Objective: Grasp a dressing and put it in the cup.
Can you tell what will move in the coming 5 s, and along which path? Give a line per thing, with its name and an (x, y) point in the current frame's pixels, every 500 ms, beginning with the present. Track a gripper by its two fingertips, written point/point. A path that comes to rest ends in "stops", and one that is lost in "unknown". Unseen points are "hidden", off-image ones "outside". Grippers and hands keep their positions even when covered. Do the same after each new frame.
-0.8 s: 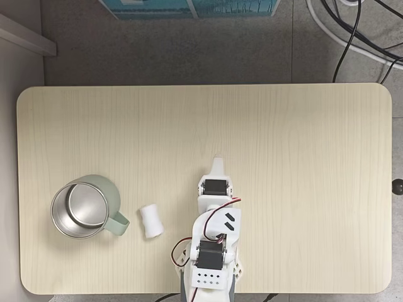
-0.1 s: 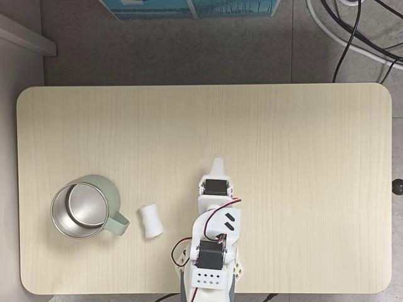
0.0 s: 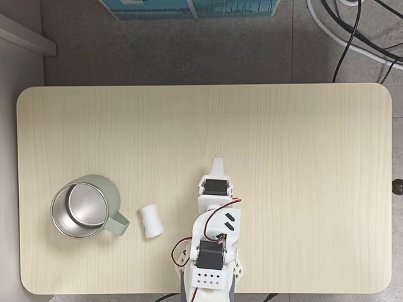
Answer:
white rolled gauze dressing: (151, 221) (151, 221) (151, 221) (151, 221) (151, 221) hidden hidden hidden hidden (152, 224) (129, 219)
white robot gripper: (217, 157)/(218, 154) (214, 162)/(215, 159) (176, 178)/(177, 175) (149, 203)/(153, 199) (143, 226)/(155, 219) (143, 229)/(167, 213) (144, 228)/(172, 209) (145, 227)/(171, 209) (145, 227)/(164, 215) (144, 228)/(159, 219) (121, 223)/(137, 215)

